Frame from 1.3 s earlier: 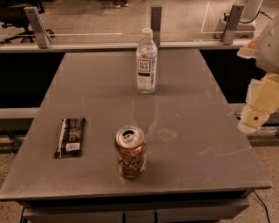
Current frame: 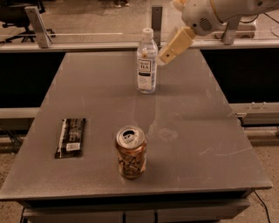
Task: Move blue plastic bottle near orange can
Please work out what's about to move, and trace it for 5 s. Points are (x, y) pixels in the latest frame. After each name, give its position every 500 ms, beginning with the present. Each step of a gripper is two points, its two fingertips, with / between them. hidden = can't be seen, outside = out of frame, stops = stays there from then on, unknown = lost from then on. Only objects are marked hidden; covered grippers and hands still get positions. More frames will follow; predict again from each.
clear plastic tea bottle: (147, 63) (147, 63) (147, 63) (147, 63) (147, 63) (145, 64) (141, 66) (144, 55) (145, 54) (146, 72) (149, 78)
robot gripper: (160, 63)/(172, 3) (157, 58)/(172, 1) (155, 59)/(173, 3) (144, 66)/(162, 17) (134, 74)/(152, 30) (133, 73)/(146, 41) (132, 68)/(137, 50) (136, 57)/(142, 39) (138, 58)/(143, 38) (139, 77)/(145, 55) (143, 82)/(147, 59)

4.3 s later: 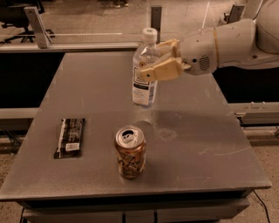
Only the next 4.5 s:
clear plastic tea bottle: (145, 70) (148, 76) (153, 87) (158, 102) (157, 108) (153, 112) (152, 115) (155, 115) stops
robot gripper: (138, 75)/(144, 53) (141, 80)/(146, 57) (147, 93)/(149, 68) (155, 108)/(152, 81) (154, 118)/(148, 87) (149, 124)/(142, 91) (151, 129)/(142, 94) (163, 137)/(142, 94) (181, 139)/(146, 85) (198, 133)/(158, 69)

